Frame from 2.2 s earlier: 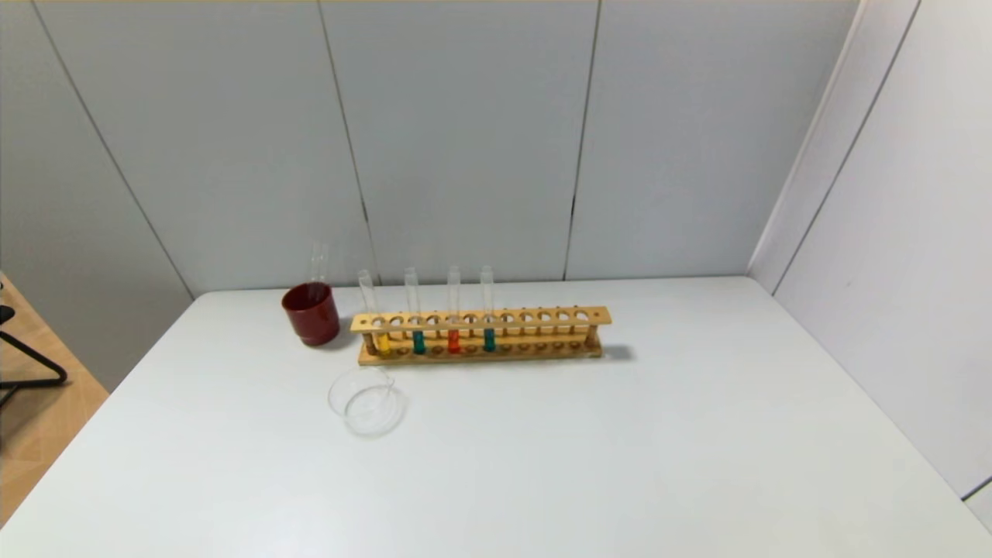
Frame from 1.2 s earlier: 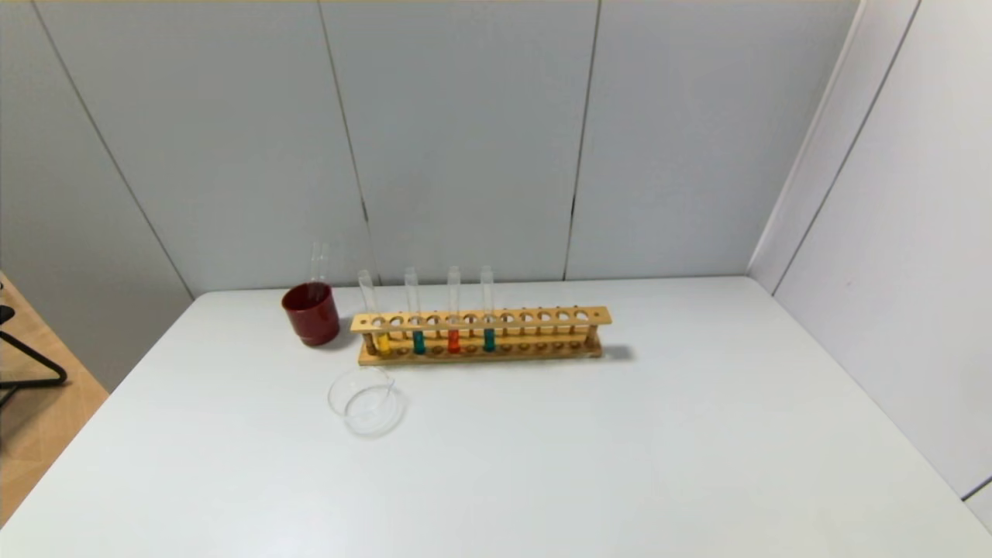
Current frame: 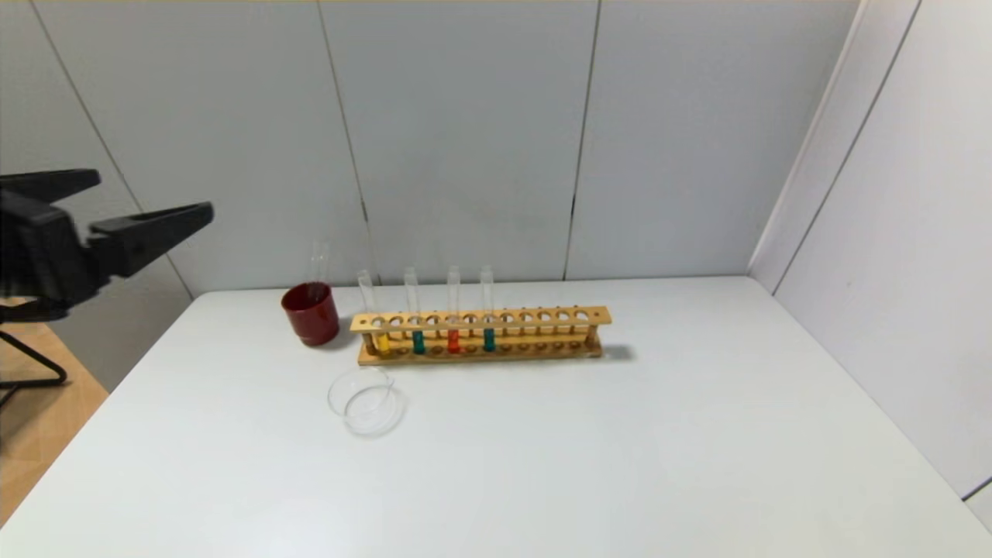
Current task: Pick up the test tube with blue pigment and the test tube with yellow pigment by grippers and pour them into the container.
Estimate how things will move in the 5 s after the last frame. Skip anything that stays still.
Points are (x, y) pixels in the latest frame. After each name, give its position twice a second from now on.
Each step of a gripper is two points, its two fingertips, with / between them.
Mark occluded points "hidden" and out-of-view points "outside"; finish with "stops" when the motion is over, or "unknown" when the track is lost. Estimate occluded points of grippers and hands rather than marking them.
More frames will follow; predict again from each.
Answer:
test tube with yellow pigment: (374, 312) (374, 312) (374, 312) (374, 312) (374, 312) (374, 312) (374, 312) (374, 312) (356, 281) (323, 222) (276, 209)
robot's left gripper: (82, 172)/(191, 198) (213, 198)/(295, 206) (270, 242)/(338, 243) (314, 262)/(376, 267) (329, 284)/(387, 289) (336, 294)/(393, 299) (345, 297)/(393, 302) (368, 300)/(378, 301) (366, 281)/(374, 282) (326, 204)/(336, 205) (274, 184)/(286, 187)

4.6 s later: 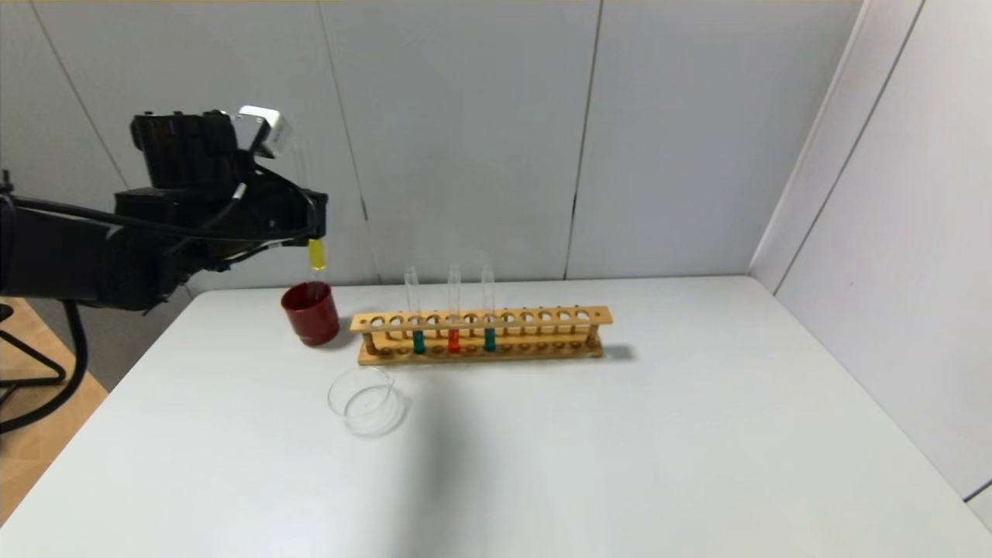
test tube with yellow pigment: (308, 208) (268, 209) (233, 212) (240, 218) (245, 225) (250, 237) (250, 253) (244, 276) (244, 295) stops
robot's left gripper: (313, 191)/(324, 193) (269, 186)/(281, 189) (236, 191)/(249, 194) (242, 208)/(254, 212) (252, 206)/(264, 212) (261, 198)/(272, 205) (264, 235)/(273, 244) (259, 249)/(268, 260) (268, 282)/(275, 293) (269, 292)/(275, 303) (275, 285)/(280, 296)

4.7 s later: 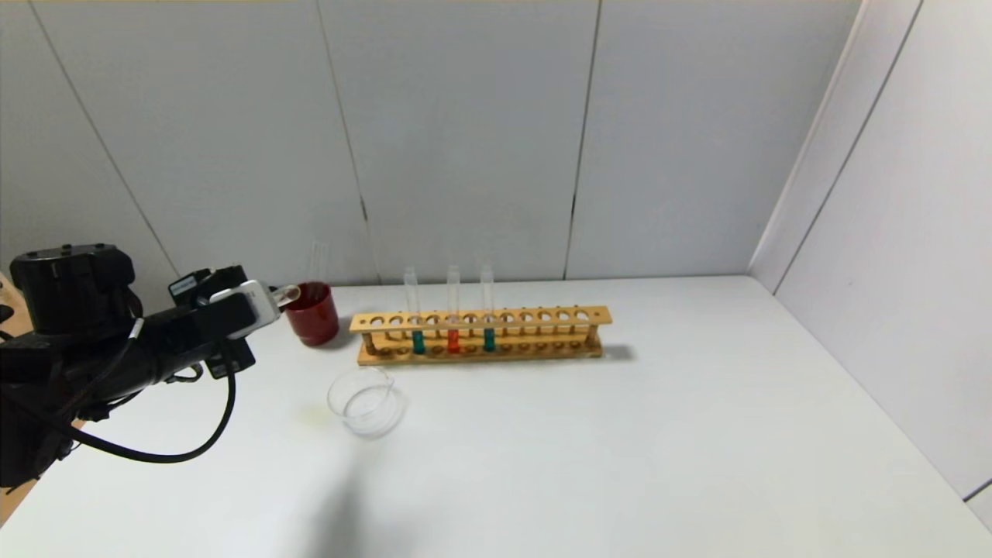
test tube with yellow pigment: (246, 302) (248, 300) (249, 298) (252, 299) (260, 293) (271, 294) (277, 296) (282, 297) (285, 293) stops
robot's left gripper: (271, 291)/(276, 302) (278, 283)/(282, 294) (276, 287)/(279, 298) (273, 286)/(277, 296) (279, 282)/(282, 293) (288, 286)/(290, 296) (293, 287)/(294, 297) (297, 290)/(298, 300) (299, 287)/(299, 297) stops

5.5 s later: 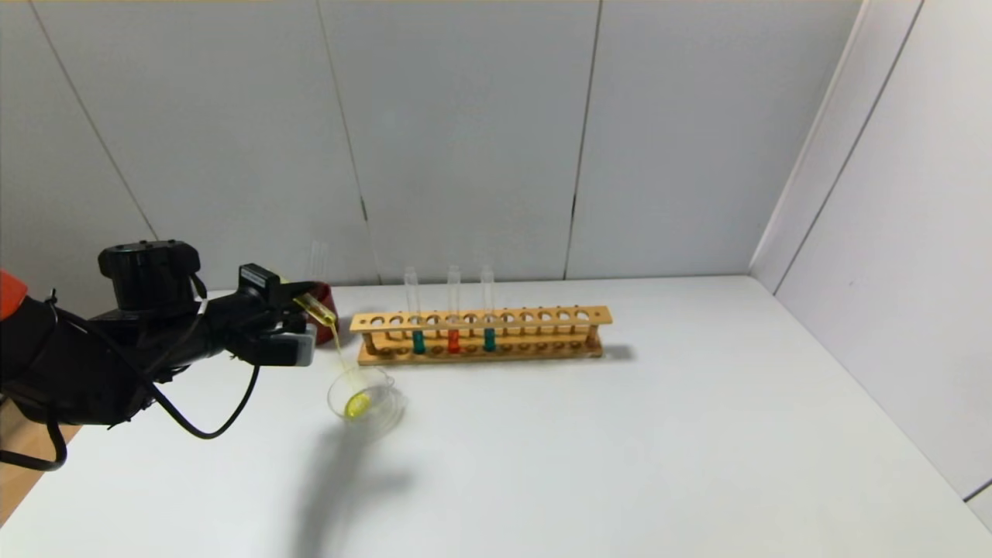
test tube with yellow pigment: (301, 295) (307, 296) (310, 297) (311, 297) (313, 296) (314, 294) (310, 282) (305, 271) (301, 263) (290, 257) (291, 258)
robot's left gripper: (312, 285)/(311, 294) (318, 285)/(317, 294) (322, 286)/(321, 295) (324, 286)/(322, 295) (325, 283)/(323, 292) (325, 282)/(323, 291) (324, 273)/(321, 282) (319, 264)/(316, 272) (316, 255)/(313, 262) (305, 250)/(301, 258) (306, 251)/(303, 258)

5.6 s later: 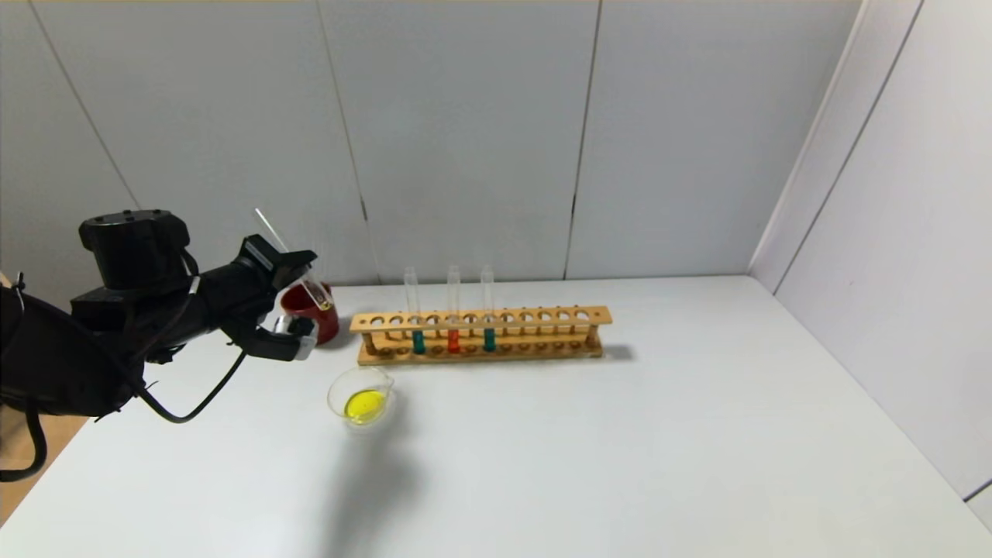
test tube with yellow pigment: (291, 259) (293, 260) (292, 256) (290, 252) (289, 249) (284, 248) (260, 237) (244, 215) (249, 221) (266, 236) (277, 245)
robot's left gripper: (309, 253)/(306, 261) (310, 256)/(306, 264) (308, 251)/(304, 259) (308, 252)/(304, 258) (307, 245)/(302, 251) (304, 245)/(300, 252) (260, 217)/(262, 228) (233, 165)/(245, 171) (239, 187)/(251, 188) (260, 229)/(271, 229) (273, 226)/(283, 226)

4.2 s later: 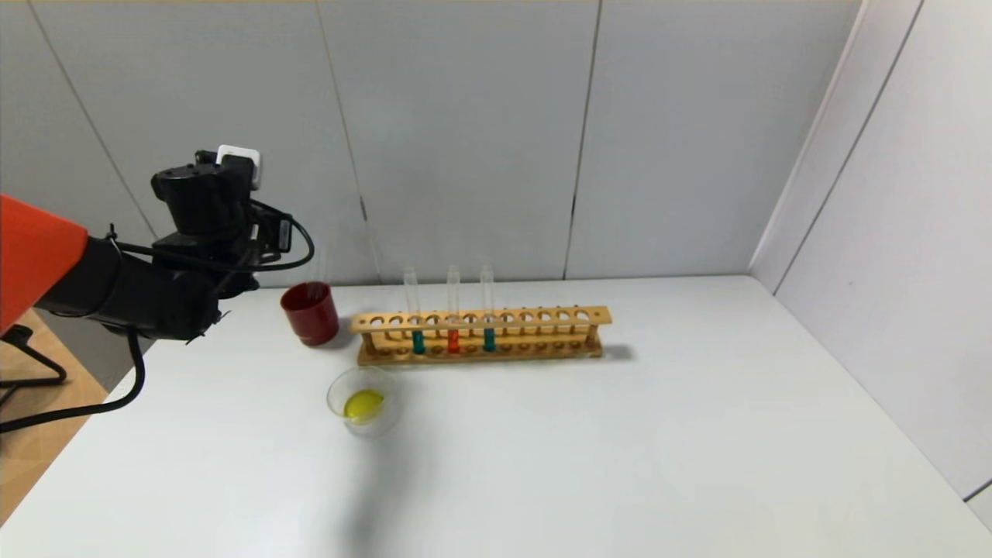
test tube with yellow pigment: (257, 228) (271, 241) (278, 245) (285, 250) (288, 257) (290, 284) (290, 290) (290, 290) (290, 290) hidden hidden
robot's left gripper: (248, 206)/(260, 207) (265, 233)/(275, 233) (274, 225)/(284, 225) (284, 230)/(294, 230) (285, 235)/(297, 234) (266, 234)/(315, 229) (246, 201)/(315, 197) (233, 207)/(315, 210) (247, 281)/(332, 289) (293, 312)/(374, 312) (339, 307)/(411, 307)

